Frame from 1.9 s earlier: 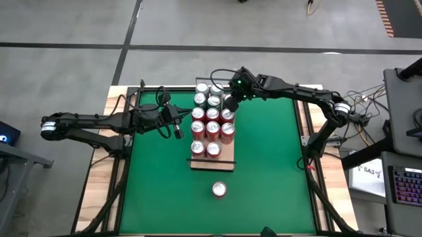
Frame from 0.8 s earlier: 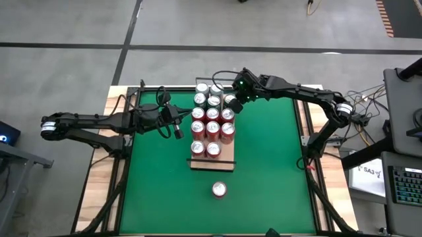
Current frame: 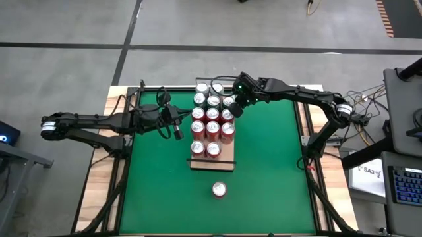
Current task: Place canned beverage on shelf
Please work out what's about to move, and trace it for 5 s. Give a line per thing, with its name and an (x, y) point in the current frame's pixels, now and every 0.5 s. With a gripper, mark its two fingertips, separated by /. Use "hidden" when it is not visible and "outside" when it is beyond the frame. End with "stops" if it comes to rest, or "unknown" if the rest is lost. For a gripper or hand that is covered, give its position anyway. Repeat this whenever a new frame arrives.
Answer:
robot's left gripper: (192, 111)/(192, 111) (192, 111)/(192, 111) (192, 112)/(192, 112) (191, 112)/(191, 112) (191, 112)/(191, 112) (191, 112)/(191, 112) (191, 112)/(191, 112) (191, 112)/(191, 112) (191, 113)/(191, 113) (191, 116)/(191, 116) (190, 139)/(190, 139)
robot's right gripper: (235, 101)/(235, 101) (228, 94)/(228, 94) (225, 97)/(225, 97) (223, 98)/(223, 98) (225, 95)/(225, 95) (227, 91)/(227, 91) (232, 89)/(232, 89) (231, 94)/(231, 94) (231, 95)/(231, 95) (231, 94)/(231, 94) (224, 123)/(224, 123)

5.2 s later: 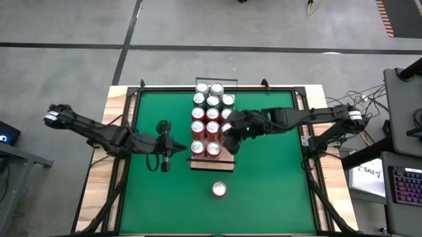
robot's left gripper: (187, 148)/(187, 148) (183, 157)/(183, 157) (183, 157)/(183, 157) (183, 157)/(183, 157) (183, 157)/(183, 157) (183, 160)/(183, 160) (182, 165)/(182, 165) (185, 149)/(185, 149) (189, 154)/(189, 154) (186, 163)/(186, 163) (187, 163)/(187, 163)
robot's right gripper: (223, 133)/(223, 133) (223, 146)/(223, 146) (222, 149)/(222, 149) (223, 146)/(223, 146) (221, 149)/(221, 149) (221, 146)/(221, 146) (218, 156)/(218, 156) (222, 180)/(222, 180) (221, 202)/(221, 202) (218, 204)/(218, 204) (217, 199)/(217, 190)

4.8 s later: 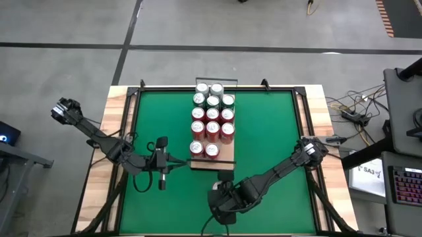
red soda can: (219, 190) (219, 190) hidden hidden (222, 193) (234, 189) (233, 186) (233, 187) (232, 189) stops
robot's left gripper: (187, 163)/(187, 163) (187, 163)/(187, 163) (187, 163)/(187, 163) (187, 163)/(187, 163) (190, 176)/(190, 176) (207, 187)/(207, 187) (214, 195)/(214, 197) (214, 188)/(220, 205) (222, 183)/(231, 200) (223, 182)/(234, 200) (224, 179)/(235, 195)
robot's right gripper: (217, 198)/(217, 195) (219, 196)/(219, 180) (219, 197)/(219, 180) (219, 196)/(219, 182) (223, 200)/(225, 185) (235, 197)/(240, 182) (235, 194)/(243, 180) (235, 194)/(243, 181) (233, 196)/(241, 181) stops

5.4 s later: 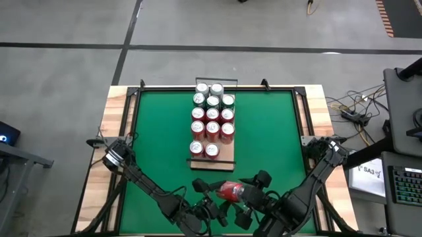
red soda can: (230, 192) (230, 206) (230, 226) (230, 229) (231, 229) (231, 228) (239, 199) (246, 169) (248, 151) (243, 149) (238, 148)
robot's left gripper: (226, 182)/(233, 195) (228, 194)/(231, 210) (232, 219)/outside (232, 220)/outside (231, 223)/outside (231, 213)/outside (219, 196)/(216, 213) (201, 172)/(201, 190) (177, 143)/(183, 161) (175, 140)/(181, 158) (175, 140)/(181, 158)
robot's right gripper: (229, 198)/(238, 179) (238, 212)/(242, 185) (255, 235)/(250, 210) outside/(232, 222) outside/(221, 229) outside/(223, 225) (239, 203)/(238, 183) (244, 163)/(248, 147) (241, 153)/(248, 142) (235, 152)/(242, 142) (230, 148)/(238, 139)

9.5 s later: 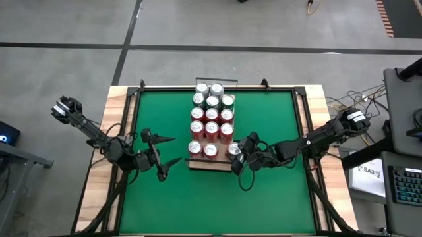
red soda can: (233, 150) (233, 150) (233, 150) (247, 149) (256, 161) (255, 172) (253, 171) (250, 171) (247, 171) (243, 172) (242, 172)
robot's left gripper: (175, 139)/(181, 157) (175, 139)/(181, 157) (175, 139)/(181, 157) (176, 141)/(181, 160) (218, 162)/(221, 182) (240, 166)/(246, 185) (238, 161)/(246, 182) (243, 161)/(249, 182) (245, 162)/(250, 182) (243, 162)/(248, 177) (242, 162)/(247, 177)
robot's right gripper: (225, 154)/(232, 142) (225, 153)/(232, 142) (225, 153)/(232, 142) (237, 143)/(243, 131) (255, 168)/(253, 151) (254, 183)/(251, 166) (252, 178)/(250, 161) (249, 179)/(247, 161) (243, 182)/(242, 164) (243, 182)/(242, 162) (249, 185)/(248, 164)

